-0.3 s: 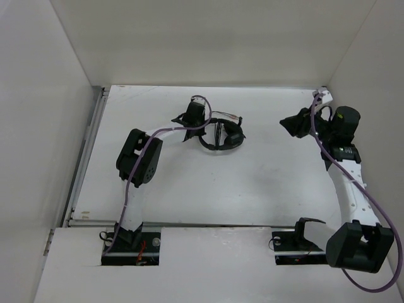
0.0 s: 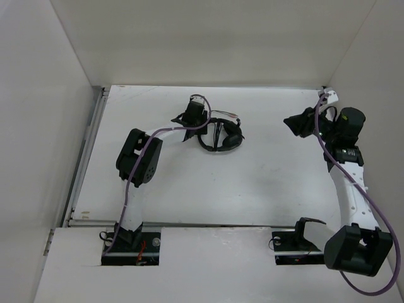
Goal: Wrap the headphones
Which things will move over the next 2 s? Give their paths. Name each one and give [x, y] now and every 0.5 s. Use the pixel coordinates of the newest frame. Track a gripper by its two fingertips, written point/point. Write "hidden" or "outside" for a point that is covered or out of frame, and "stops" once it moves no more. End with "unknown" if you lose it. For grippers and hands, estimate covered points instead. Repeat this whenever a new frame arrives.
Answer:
robot's left gripper: [196, 129]/[204, 129] [183, 99]/[200, 102] [100, 110]/[127, 107] [84, 123]/[110, 118] [78, 125]/[104, 119]
robot's right gripper: [284, 119]/[289, 117] [294, 119]/[300, 117] [341, 124]/[351, 126] [333, 136]/[356, 145] [344, 138]/[370, 149]

